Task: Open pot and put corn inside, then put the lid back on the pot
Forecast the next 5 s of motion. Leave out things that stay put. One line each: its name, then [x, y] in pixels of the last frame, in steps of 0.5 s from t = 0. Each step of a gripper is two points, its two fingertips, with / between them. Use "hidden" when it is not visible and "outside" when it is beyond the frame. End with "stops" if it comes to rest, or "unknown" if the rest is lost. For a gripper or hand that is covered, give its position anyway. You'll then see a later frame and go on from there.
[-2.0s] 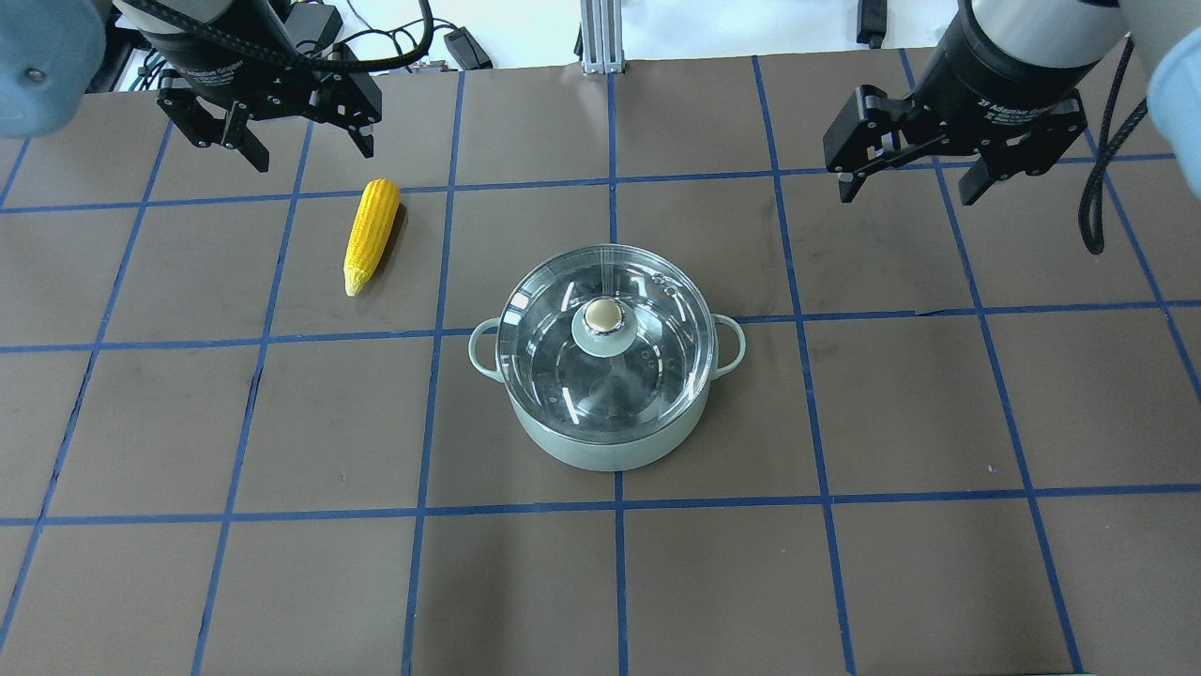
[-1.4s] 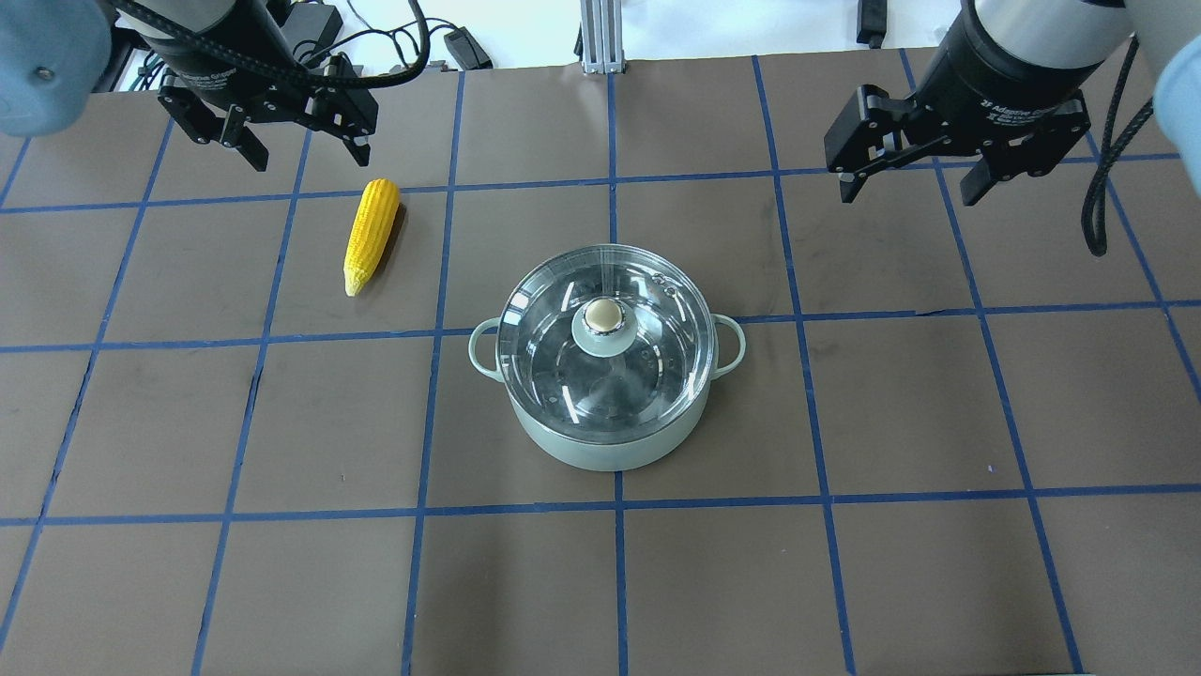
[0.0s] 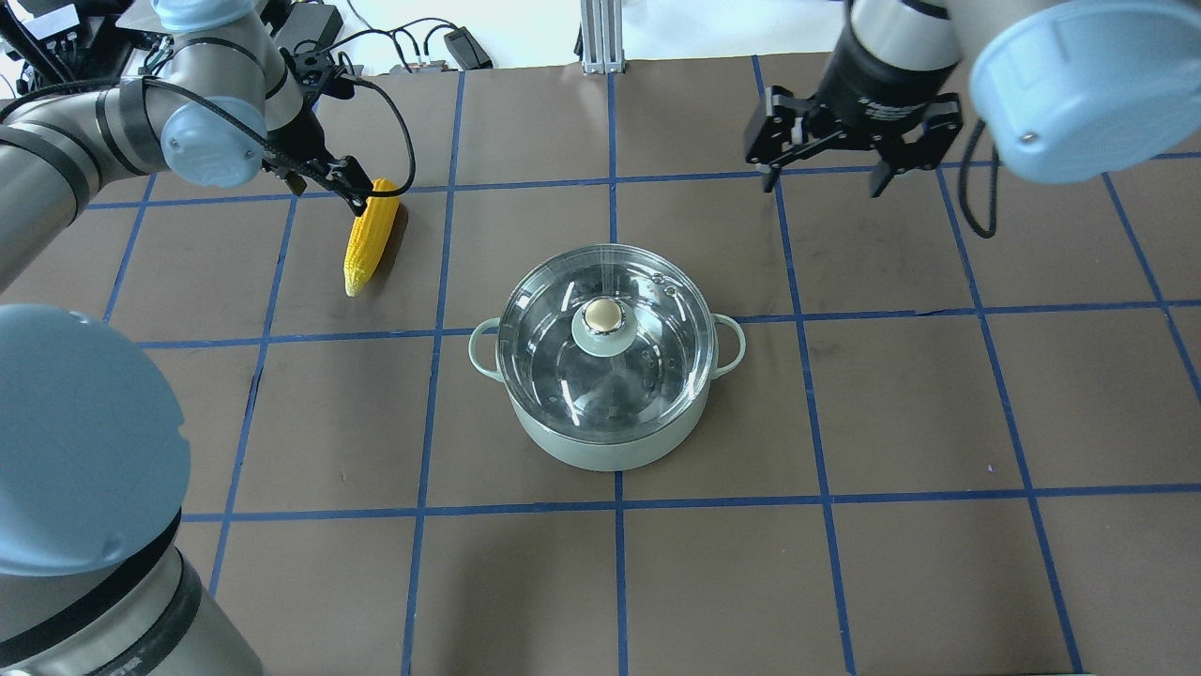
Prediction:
yellow corn cob: [372, 237] [372, 237] [369, 237] [361, 237] [358, 237] [347, 230] [381, 220] [436, 224] [496, 270] [557, 316] [599, 347]
glass pot lid: [606, 342] [606, 342] [606, 342] [606, 341] [606, 340] [607, 330] [706, 301] [816, 279] [846, 288] [876, 298] [893, 304]
robot's left gripper: [304, 191]/[360, 209] [306, 204]/[360, 220] [325, 210]/[378, 221] [335, 215]/[389, 222] [343, 219]/[386, 224] [342, 216]/[370, 217] [342, 203]/[371, 201] [437, 191]/[466, 188] [530, 225]/[560, 224] [565, 285]/[594, 286] [591, 318]/[619, 320]
robot's right gripper: [785, 195]/[883, 202] [594, 251]/[679, 260] [567, 307]/[646, 318] [567, 311]/[642, 322] [584, 320]/[623, 326] [582, 303]/[622, 308] [643, 262]/[687, 269] [804, 238]/[855, 243] [848, 249]/[900, 251] [859, 262]/[911, 263] [866, 265]/[918, 265]

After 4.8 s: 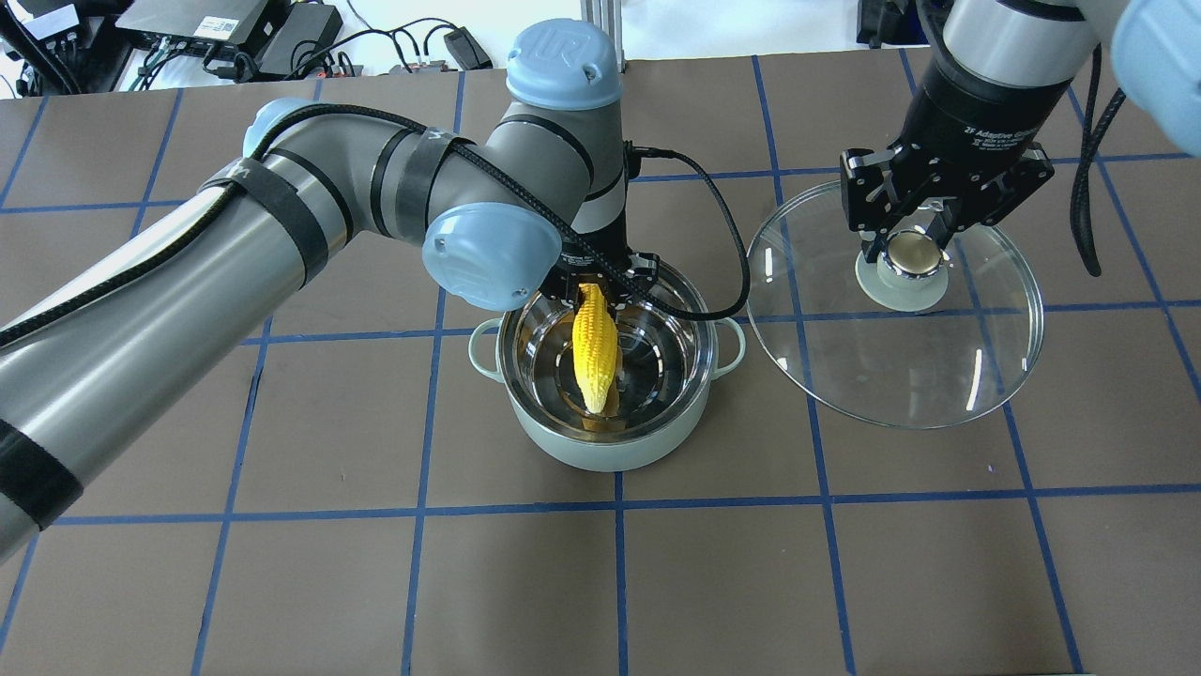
yellow corn cob: [595, 346] [607, 350] [618, 355] stops
glass pot lid: [895, 304] [890, 303] [886, 301] [827, 293] [687, 315] [604, 330] [605, 335] stops
robot's left gripper: [581, 313]/[609, 314] [597, 319]/[628, 321] [554, 291]/[632, 296] [396, 187]/[479, 187] [274, 144]/[361, 137] [232, 132]/[327, 121] [247, 172]/[342, 162] stops
robot's right gripper: [865, 264]/[917, 264] [866, 265]/[918, 265] [866, 265]/[918, 264] [814, 256]/[864, 257] [616, 269]/[660, 271] [580, 296]/[622, 299] [581, 314]/[622, 317] [581, 320]/[621, 323] [580, 319]/[620, 321] [578, 317]/[621, 320] [568, 283]/[654, 291]

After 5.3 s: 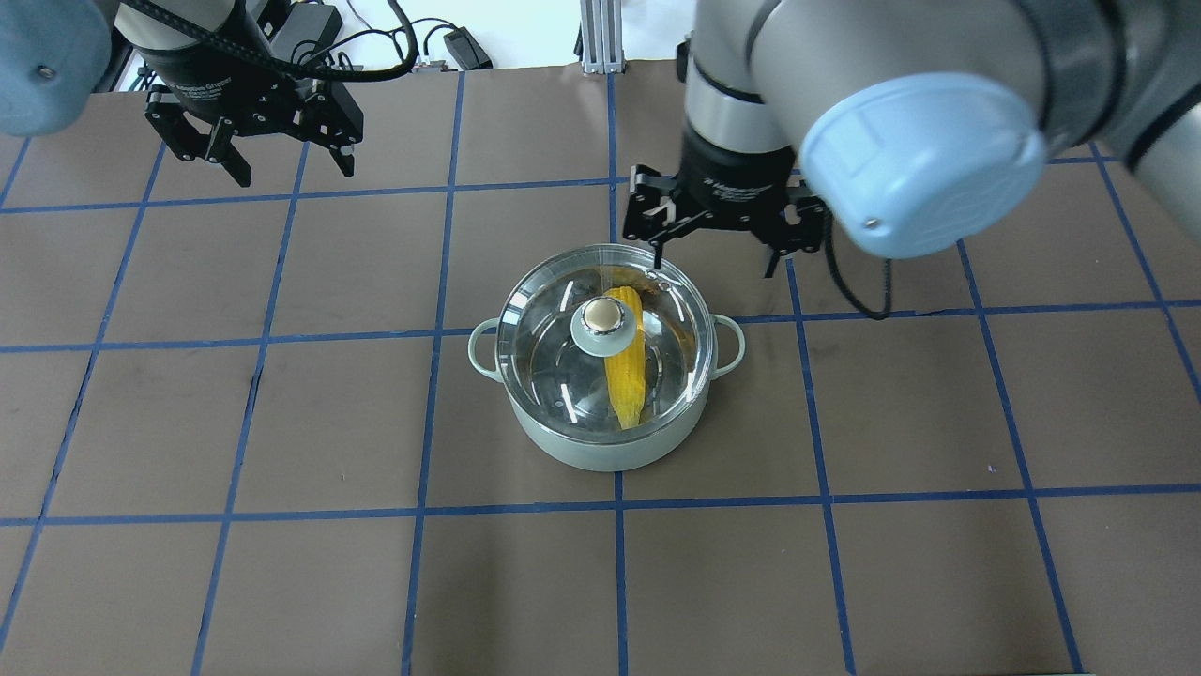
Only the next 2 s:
robot's right gripper: [637, 271]/[734, 281] [844, 239]/[955, 241] [866, 239]/[976, 237] [822, 243]/[934, 245] [817, 238]/[927, 234]

